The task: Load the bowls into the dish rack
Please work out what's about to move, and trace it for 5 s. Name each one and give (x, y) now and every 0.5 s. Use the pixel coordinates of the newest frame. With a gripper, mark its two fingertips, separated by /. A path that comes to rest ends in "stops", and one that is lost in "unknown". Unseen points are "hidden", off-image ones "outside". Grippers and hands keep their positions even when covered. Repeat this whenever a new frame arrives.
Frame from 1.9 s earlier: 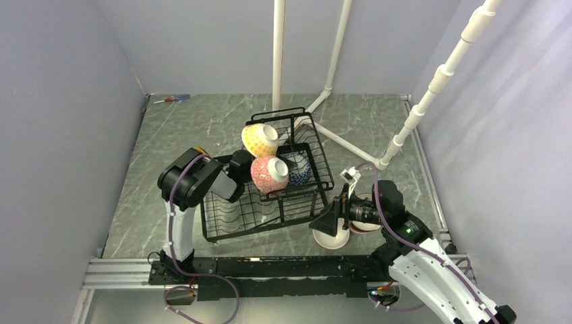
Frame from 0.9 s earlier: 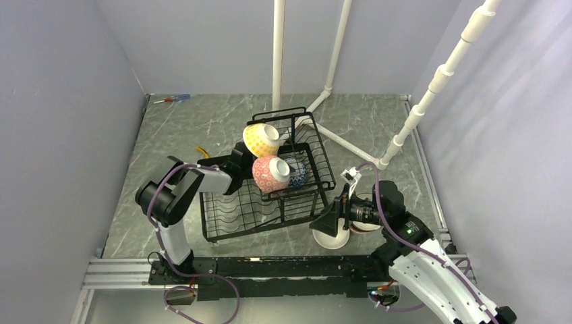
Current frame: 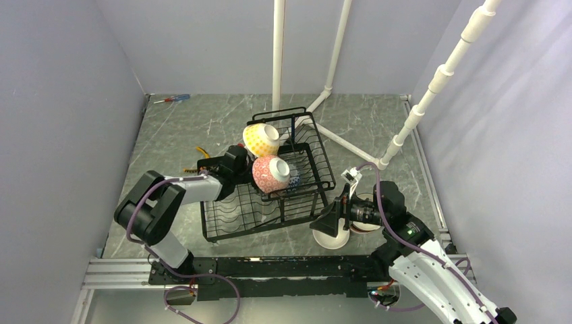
blue patterned bowl: (286, 175) (285, 176) (288, 175) (296, 168) stops
robot's left gripper: (277, 186)/(290, 176) (263, 191)/(281, 183) (275, 182)/(281, 179) (285, 177)/(287, 175) (267, 170)/(275, 166) (226, 181)/(244, 174) (209, 187)/(229, 179) (207, 183)/(229, 178) (206, 171)/(229, 175) (234, 156)/(249, 180) (286, 169)/(285, 205)
robot's right gripper: (310, 224)/(320, 212) (310, 224)/(320, 212) (309, 224)/(320, 212) (310, 222)/(321, 210) (311, 223)/(322, 211) (312, 222)/(325, 212) (312, 223)/(326, 218) (311, 227)/(325, 223) (311, 225)/(324, 220) (312, 221)/(324, 214) (319, 206)/(334, 199)

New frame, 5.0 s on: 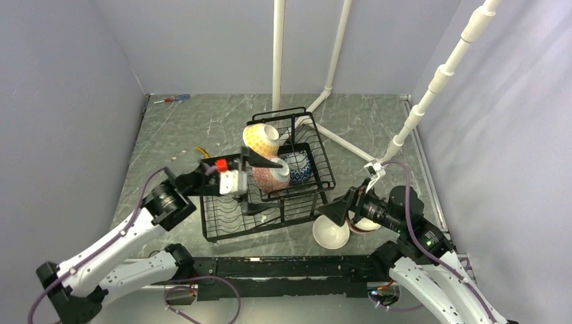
beige bowl with white inside: (331, 231) (331, 231) (331, 231) (330, 231) (329, 232) (325, 234) (318, 237) (312, 219) (303, 176) (284, 132) (266, 118)
robot's left gripper: (283, 167)/(283, 203) (329, 224)/(318, 251) (336, 233)/(324, 251) (328, 238)/(318, 250) (321, 243)/(319, 245) (314, 244)/(312, 247) (314, 254)/(313, 257) (309, 243)/(307, 248) (308, 189)/(307, 193) (289, 148)/(289, 152) (266, 136)/(265, 140)
robot's right gripper: (319, 207)/(333, 199) (339, 193)/(359, 194) (348, 192)/(369, 196) (348, 192)/(369, 195) (348, 192)/(370, 195) (346, 193)/(367, 195) (342, 192)/(364, 190) (332, 192)/(351, 184) (321, 193)/(338, 176) (309, 191)/(322, 163) (298, 165)/(306, 131)

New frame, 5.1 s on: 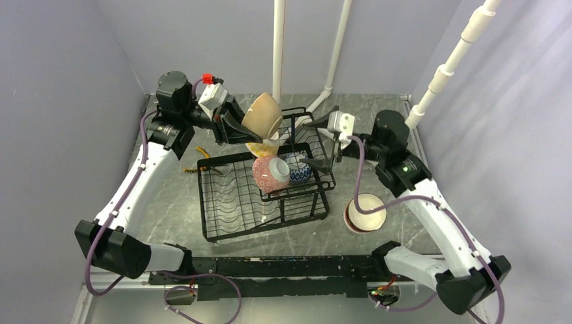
beige bowl with white inside: (263, 116) (267, 126) (282, 141) (287, 147) (290, 143) (293, 135) stops
robot's left gripper: (264, 137)/(263, 140) (267, 145)/(266, 149) (280, 161)/(278, 164) (284, 163)/(281, 166) (289, 140)/(281, 156) (282, 119)/(285, 143) (275, 118)/(283, 147) (277, 118)/(287, 147) (284, 126)/(292, 148) stops
robot's right gripper: (299, 159)/(306, 125) (295, 144)/(293, 107) (289, 158)/(280, 121) (290, 159)/(283, 133) (293, 157)/(290, 132) (296, 147)/(300, 126) stops

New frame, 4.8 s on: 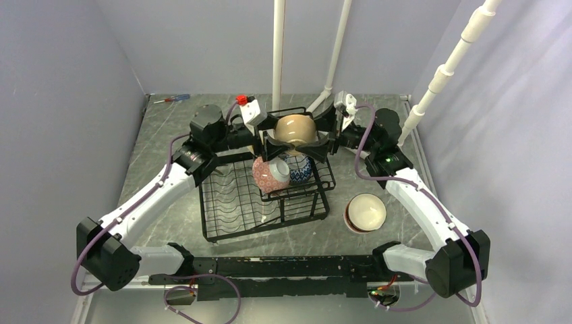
beige bowl with white inside: (295, 134) (298, 140) (287, 133) (275, 124) (260, 129) (237, 146) (233, 161) (245, 173) (255, 175) (259, 171) (261, 170)
robot's left gripper: (287, 125)/(294, 145) (288, 131)/(295, 150) (288, 123)/(296, 140) (268, 112)/(279, 122) (249, 123)/(261, 133) (220, 151)/(236, 154) (216, 165)/(233, 164) (233, 180)/(248, 176) (245, 173)/(257, 170) (250, 169)/(259, 165) (254, 166)/(263, 161)
robot's right gripper: (295, 148)/(301, 126) (296, 151)/(305, 124) (308, 148)/(324, 120) (309, 145)/(326, 119) (307, 146)/(323, 120) (306, 148)/(322, 122) (306, 148)/(321, 123) (307, 149)/(322, 124) (307, 152)/(323, 126) stops

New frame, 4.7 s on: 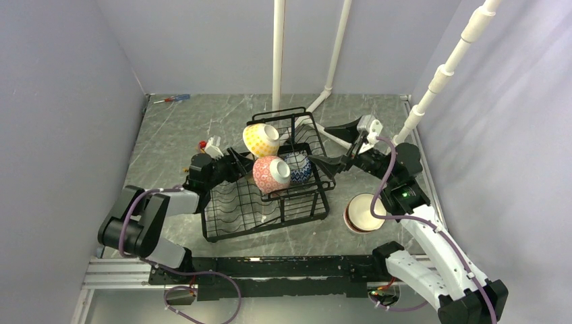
robot's left gripper: (250, 168)/(259, 163) (256, 166)/(265, 161) (256, 169)/(266, 164) (246, 172)/(263, 166) (230, 165)/(250, 162) (207, 152)/(230, 152) (203, 157)/(226, 156) (205, 161)/(227, 158) (207, 164)/(229, 160) (211, 167)/(232, 163) (211, 168)/(233, 164)
robot's right gripper: (309, 155)/(324, 128) (309, 155)/(325, 129) (312, 157)/(327, 130) (311, 157)/(327, 130) (312, 155)/(328, 129) (320, 152)/(341, 133) (339, 159)/(365, 160) (343, 177)/(366, 185) (343, 186)/(363, 194) (340, 199)/(355, 205) (344, 203)/(348, 204)

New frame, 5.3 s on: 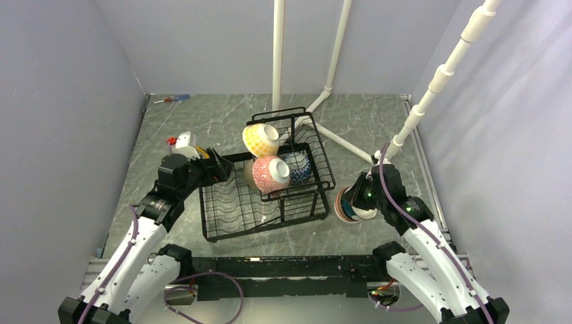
teal bowl with white inside: (359, 202) (359, 201) (366, 190) (372, 167) (355, 137) (332, 139) (310, 140) (294, 146) (296, 143) (298, 146) (300, 148)
robot's left gripper: (211, 168)/(232, 164) (210, 169)/(232, 165) (209, 165)/(231, 162) (206, 160)/(229, 158) (206, 159)/(230, 157) (212, 146)/(235, 154) (229, 126)/(246, 151) (241, 131)/(252, 161) (263, 120)/(265, 155) (287, 130)/(278, 160) (296, 135)/(284, 163)
robot's right gripper: (344, 197)/(345, 197) (344, 198)/(345, 198) (353, 184)/(354, 184) (360, 163)/(361, 163) (338, 127)/(339, 127) (310, 124)/(310, 124) (300, 137)/(300, 137) (289, 150)/(290, 149) (291, 148)/(291, 148) (295, 153)/(296, 152) (298, 155)/(298, 154)

